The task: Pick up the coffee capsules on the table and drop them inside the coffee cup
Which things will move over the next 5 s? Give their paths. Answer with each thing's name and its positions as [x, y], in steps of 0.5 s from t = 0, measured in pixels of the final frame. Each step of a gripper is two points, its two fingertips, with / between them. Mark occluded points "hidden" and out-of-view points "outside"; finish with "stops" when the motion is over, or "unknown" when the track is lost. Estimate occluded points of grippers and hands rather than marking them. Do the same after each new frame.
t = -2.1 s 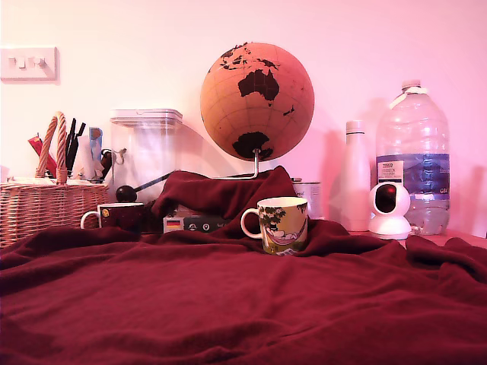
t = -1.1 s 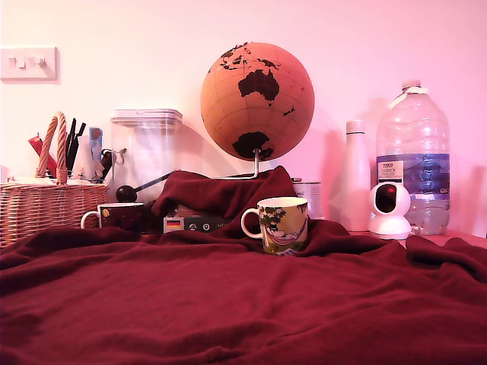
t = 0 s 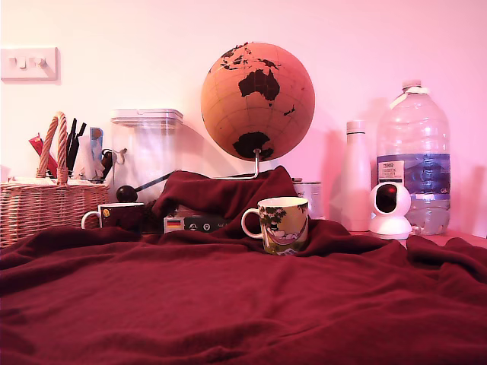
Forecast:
coffee capsule: hidden hidden hidden hidden hidden hidden [75, 128] [78, 131] [117, 119] [158, 124] [177, 123]
gripper: outside outside outside outside outside [43, 144]/[57, 135] [82, 138]/[95, 129] [88, 145]/[100, 136] [121, 133]/[133, 125] [168, 136]/[181, 129] [183, 136]/[195, 130]

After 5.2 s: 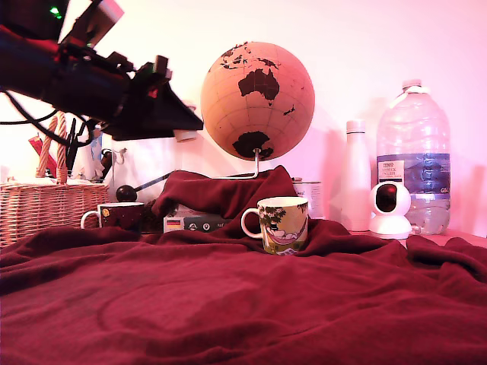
coffee capsule: [183, 121] [202, 121] [222, 119] [235, 120] [249, 123] [261, 128] [268, 135] [275, 141] [278, 168] [279, 200] [279, 202]
gripper: [189, 131]/[201, 126] [206, 127]/[218, 122] [229, 130]/[240, 126] [240, 133]/[252, 128] [254, 123]/[266, 119] [266, 126]/[277, 121] [270, 156]/[282, 152] [278, 156]/[289, 152] [281, 171]/[293, 168] [281, 207]/[293, 205] [281, 207]/[293, 205]

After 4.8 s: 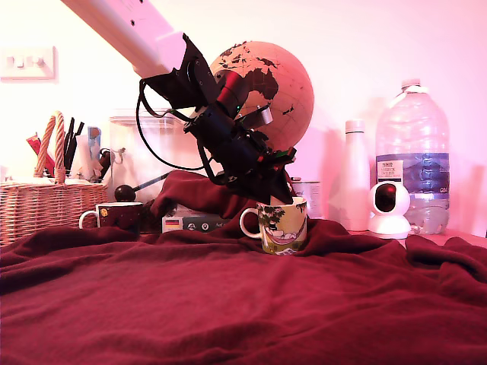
gripper: [281, 207]/[293, 205] [279, 208]/[295, 205] [271, 207]/[304, 200] [273, 186]/[294, 180] [278, 165]/[278, 165] [257, 114]/[257, 114] [215, 56]/[216, 56] [198, 43]/[199, 43] [196, 116]/[196, 116] [148, 118]/[148, 118] [95, 149]/[95, 149]

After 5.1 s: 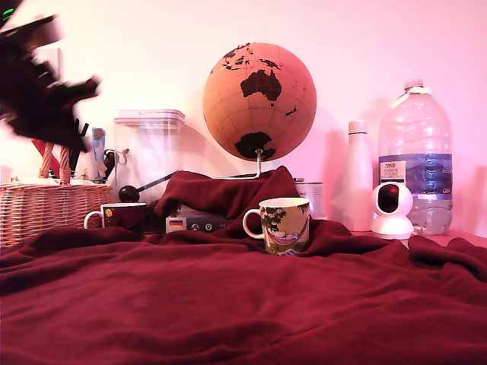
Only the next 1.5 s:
gripper: [85, 152]/[85, 152] [16, 172]/[16, 172] outside outside

